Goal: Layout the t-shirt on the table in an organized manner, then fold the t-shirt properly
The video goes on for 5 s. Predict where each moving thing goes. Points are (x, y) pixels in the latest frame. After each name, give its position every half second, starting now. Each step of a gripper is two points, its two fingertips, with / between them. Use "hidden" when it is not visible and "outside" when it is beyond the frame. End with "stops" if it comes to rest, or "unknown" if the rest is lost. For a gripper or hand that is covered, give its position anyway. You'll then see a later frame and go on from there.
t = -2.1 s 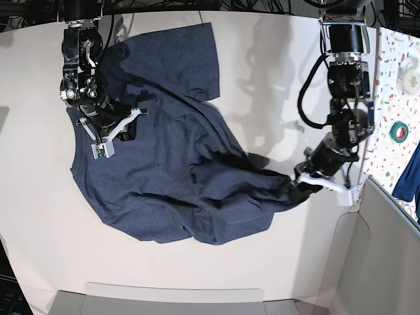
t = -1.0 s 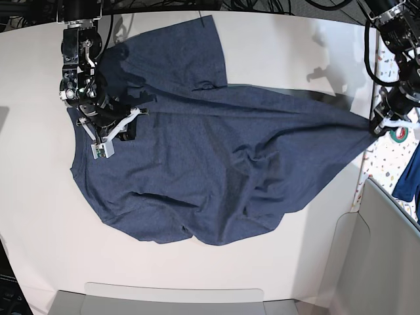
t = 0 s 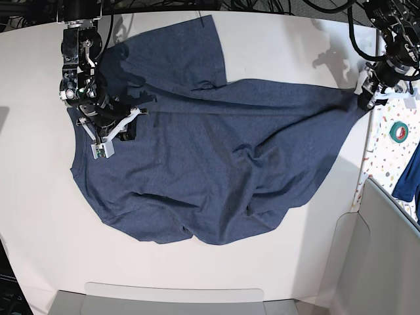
robot's left gripper: (363, 103)/(360, 109) (368, 100)/(363, 109) (390, 106)/(387, 116) (371, 121)/(366, 129) (317, 191)/(313, 194) (279, 216)/(275, 220) (267, 214)/(262, 217) (273, 210)/(267, 213) (296, 213)/(291, 216) (311, 230)/(306, 233) (300, 219)/(295, 223)
robot's right gripper: (133, 125)/(130, 125) (133, 125)/(130, 125) (133, 125)/(130, 125) (108, 128)/(105, 128) (111, 137)/(108, 136) (112, 125)/(109, 124) (115, 109)/(112, 109) (112, 98)/(109, 97) (101, 90)/(100, 90) stops

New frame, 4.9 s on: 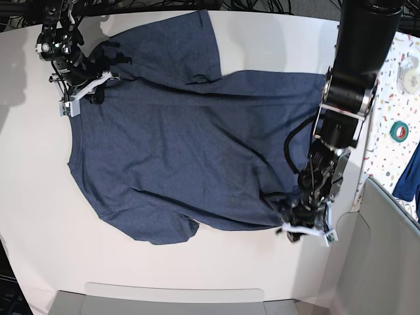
dark blue t-shirt: (199, 132) (198, 131) (198, 131) (198, 131) (196, 131) (195, 131) (195, 131) (195, 131) (186, 129) (164, 126) (152, 124)
robot's left gripper: (300, 233)/(291, 239) (314, 210)/(311, 211) (329, 193)/(326, 194) (341, 200)/(338, 202) (335, 191)/(332, 192) (334, 187)/(331, 188) (334, 186)/(330, 188) (334, 186)/(331, 188) (334, 185)/(330, 186) (333, 182)/(330, 184) (335, 182)/(327, 187)
robot's right gripper: (101, 90)/(101, 90) (95, 105)/(95, 105) (102, 155)/(101, 155) (100, 152)/(100, 152) (74, 137)/(73, 137) (54, 129)/(54, 129) (58, 166)/(58, 166) (99, 144)/(99, 144) (68, 134)/(68, 134) (38, 124)/(38, 124) (47, 145)/(47, 145)

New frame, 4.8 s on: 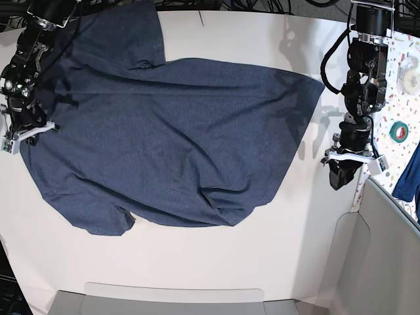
robot's left gripper: (335, 184)/(329, 187) (323, 176)/(314, 180) (296, 197)/(287, 200) (273, 205)/(269, 205) (252, 188)/(247, 187) (236, 170)/(231, 167) (232, 158)/(228, 156) (254, 177)/(249, 175) (265, 176)/(265, 176) (288, 143)/(287, 143) (272, 110)/(272, 110)
robot's right gripper: (37, 136)/(37, 136) (74, 145)/(74, 145) (119, 143)/(119, 143) (115, 141)/(115, 140) (115, 141)/(115, 140) (115, 142)/(115, 142) (115, 142)/(114, 142) (115, 149)/(114, 149) (115, 149)/(114, 149) (116, 152)/(116, 152) (117, 156)/(117, 156)

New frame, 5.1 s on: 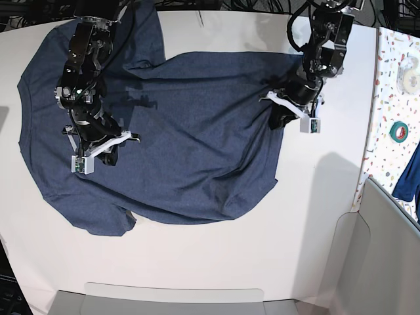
dark blue t-shirt: (149, 121) (145, 120) (145, 119) (145, 119) (145, 119) (145, 119) (145, 120) (145, 120) (148, 121) (157, 124) (168, 128)
robot's left gripper: (269, 107)/(269, 107) (238, 85)/(237, 84) (302, 157)/(287, 158) (299, 168)/(291, 177) (271, 164)/(263, 172) (259, 168)/(250, 176) (259, 173)/(253, 179) (261, 181)/(256, 186) (259, 191)/(259, 192) (268, 211)/(268, 212) (279, 228)/(278, 228)
robot's right gripper: (117, 156)/(117, 156) (121, 148)/(120, 148) (121, 147)/(121, 147) (122, 143)/(122, 143) (122, 144)/(122, 144) (123, 140)/(122, 140) (123, 135)/(123, 135) (123, 133)/(123, 133) (123, 132)/(123, 132) (124, 125)/(123, 125) (124, 126)/(123, 126)

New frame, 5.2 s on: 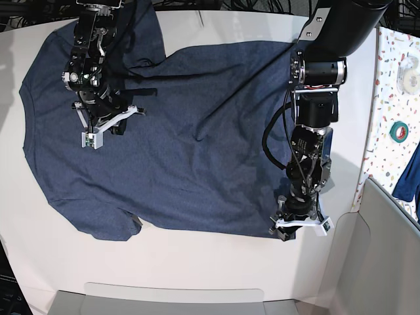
dark blue t-shirt: (170, 130) (170, 129) (170, 129) (170, 129) (172, 132) (175, 135) (177, 137) stops
robot's left gripper: (289, 230)/(278, 239) (288, 221)/(280, 228) (271, 190)/(270, 190) (260, 182)/(259, 183) (270, 199)/(269, 200) (277, 205)/(276, 206) (279, 206)/(275, 208) (286, 228)/(277, 233) (298, 179)/(287, 180) (314, 141)/(303, 142) (313, 138)/(302, 140)
robot's right gripper: (124, 126)/(123, 126) (124, 126)/(123, 126) (123, 127)/(123, 127) (124, 126)/(124, 126) (124, 127)/(124, 126) (122, 127)/(122, 127) (109, 140)/(108, 140) (83, 148)/(75, 145) (63, 88)/(60, 82) (55, 32)/(55, 26) (72, 36)/(71, 30)

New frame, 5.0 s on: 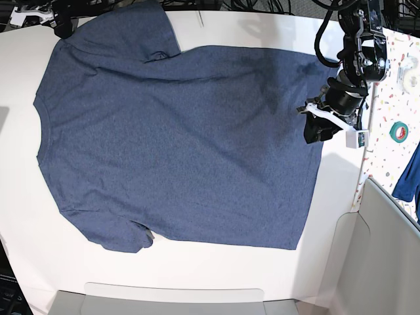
robot's left gripper: (313, 138)/(302, 139) (313, 139)/(302, 140) (314, 142)/(303, 143) (322, 147)/(311, 149) (361, 108)/(350, 113) (353, 67)/(348, 76) (341, 61)/(337, 70) (324, 63)/(319, 70) (322, 61)/(322, 61) (323, 62)/(323, 62) (325, 71)/(325, 71)
robot's right gripper: (72, 35)/(71, 29) (87, 44)/(86, 38) (100, 39)/(97, 34) (110, 34)/(108, 32) (119, 33)/(119, 33) (120, 33)/(120, 33) (120, 33)/(119, 33) (120, 33)/(119, 33) (119, 31)/(119, 31) (116, 31)/(116, 31) (112, 33)/(112, 33)

